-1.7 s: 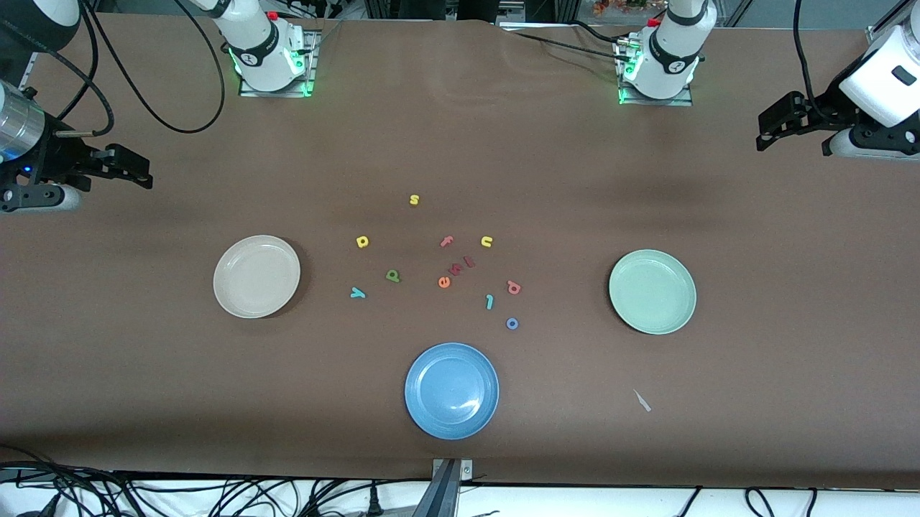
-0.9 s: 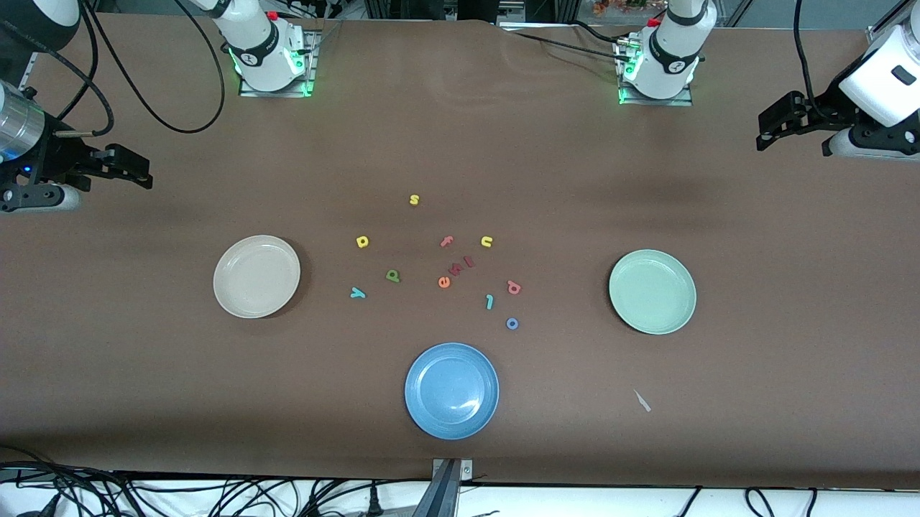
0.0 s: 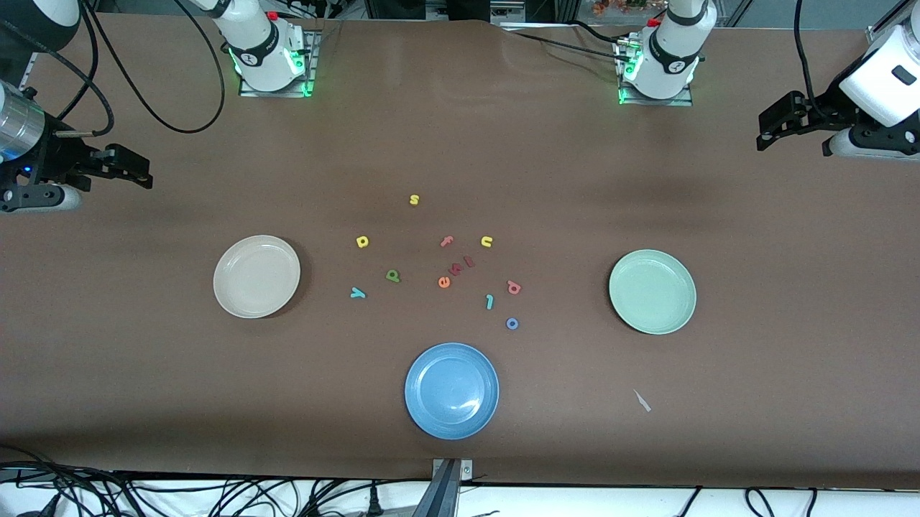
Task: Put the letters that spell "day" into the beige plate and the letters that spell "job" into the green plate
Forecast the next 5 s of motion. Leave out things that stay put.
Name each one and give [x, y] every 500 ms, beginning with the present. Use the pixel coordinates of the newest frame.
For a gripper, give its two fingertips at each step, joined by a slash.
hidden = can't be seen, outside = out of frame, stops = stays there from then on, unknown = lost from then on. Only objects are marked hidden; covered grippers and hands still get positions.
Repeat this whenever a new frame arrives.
robot's left gripper: [760, 144]/[821, 149] [760, 144]/[821, 149] [760, 144]/[821, 149] [760, 144]/[821, 149] [760, 144]/[821, 149] [760, 144]/[821, 149] [761, 145]/[822, 150] [754, 153]/[813, 159] [722, 166]/[778, 174] [642, 187]/[693, 205] [610, 231]/[656, 248]
robot's right gripper: [92, 186]/[148, 184] [92, 186]/[148, 184] [92, 186]/[148, 184] [92, 186]/[148, 184] [92, 186]/[148, 184] [100, 188]/[156, 184] [144, 194]/[197, 186] [212, 221]/[259, 208] [257, 243]/[301, 229] [290, 251]/[331, 237] [303, 238]/[340, 222]

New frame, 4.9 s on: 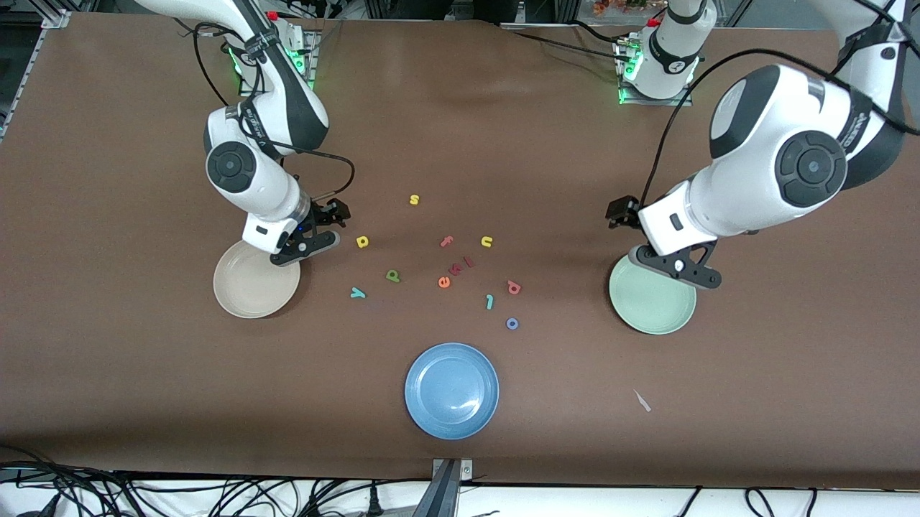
robot's left gripper: [613, 223]/[660, 241] [597, 269]/[643, 273] [556, 276]/[598, 266] [530, 293]/[561, 270] [505, 293]/[529, 269] [503, 293]/[521, 273] [503, 294]/[519, 277] [504, 294]/[517, 280] [507, 291]/[513, 284] [512, 297]/[518, 290] [536, 295]/[544, 288]
robot's right gripper: [303, 239]/[340, 224] [305, 240]/[342, 223] [342, 246]/[378, 232] [343, 251]/[377, 236] [345, 251]/[375, 239] [349, 250]/[372, 240] [351, 249]/[370, 241] [354, 248]/[367, 243] [355, 248]/[365, 244] [358, 249]/[368, 244] [328, 257]/[340, 254]

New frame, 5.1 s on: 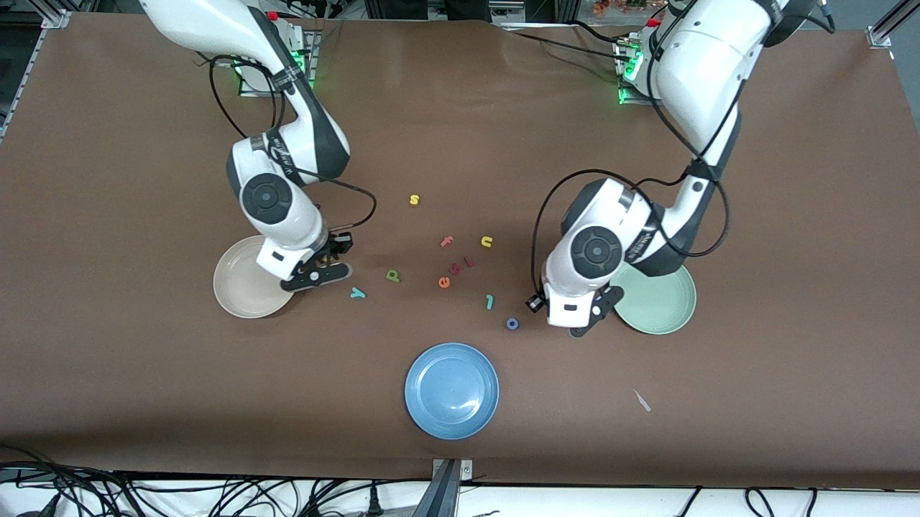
robot's left gripper: [542, 295]/[550, 288] [604, 288]/[615, 283] [634, 286]/[646, 284] [654, 281]/[666, 280] [646, 276]/[657, 275] [654, 274]/[664, 273] [651, 273]/[662, 272] [647, 275]/[684, 272] [651, 272]/[693, 269] [632, 273]/[675, 268] [588, 274]/[631, 266]
robot's right gripper: [321, 260]/[333, 257] [270, 274]/[282, 270] [246, 279]/[258, 274] [251, 278]/[262, 274] [239, 281]/[270, 269] [240, 280]/[277, 266] [260, 271]/[298, 262] [303, 259]/[342, 252] [338, 255]/[376, 242] [345, 267]/[380, 248] [363, 273]/[394, 251]

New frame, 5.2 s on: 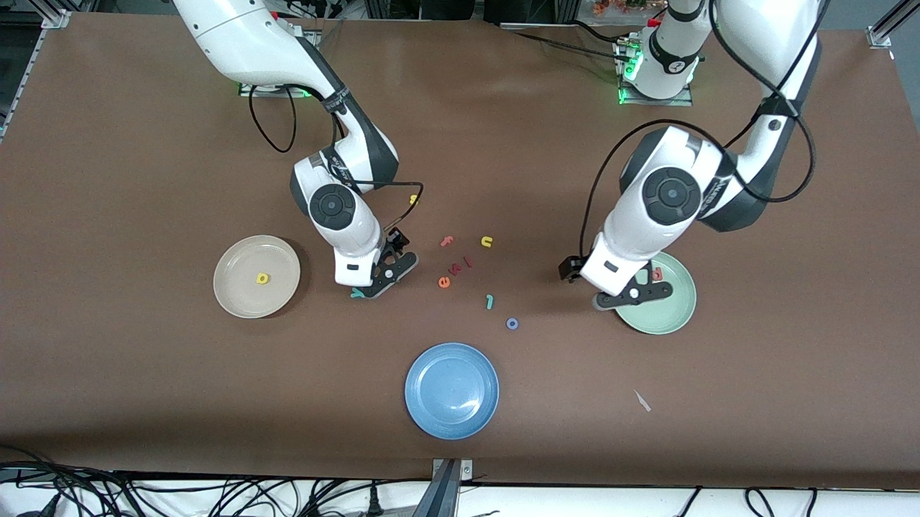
robot's left gripper: [571, 277]/[614, 270] [519, 288]/[561, 287] [514, 310]/[555, 320] [506, 316]/[535, 327] [503, 313]/[529, 323] [500, 314]/[522, 324] [502, 318]/[520, 327] [505, 320]/[520, 328] [508, 324]/[517, 328] [523, 328]/[533, 333] [576, 319]/[587, 324]
robot's right gripper: [367, 278]/[397, 254] [377, 283]/[405, 258] [378, 284]/[402, 259] [380, 283]/[400, 261] [383, 282]/[397, 265] [384, 281]/[394, 269] [385, 280]/[393, 271] [385, 280]/[393, 271] [386, 281]/[394, 272] [367, 278]/[375, 269] [307, 280]/[317, 273]

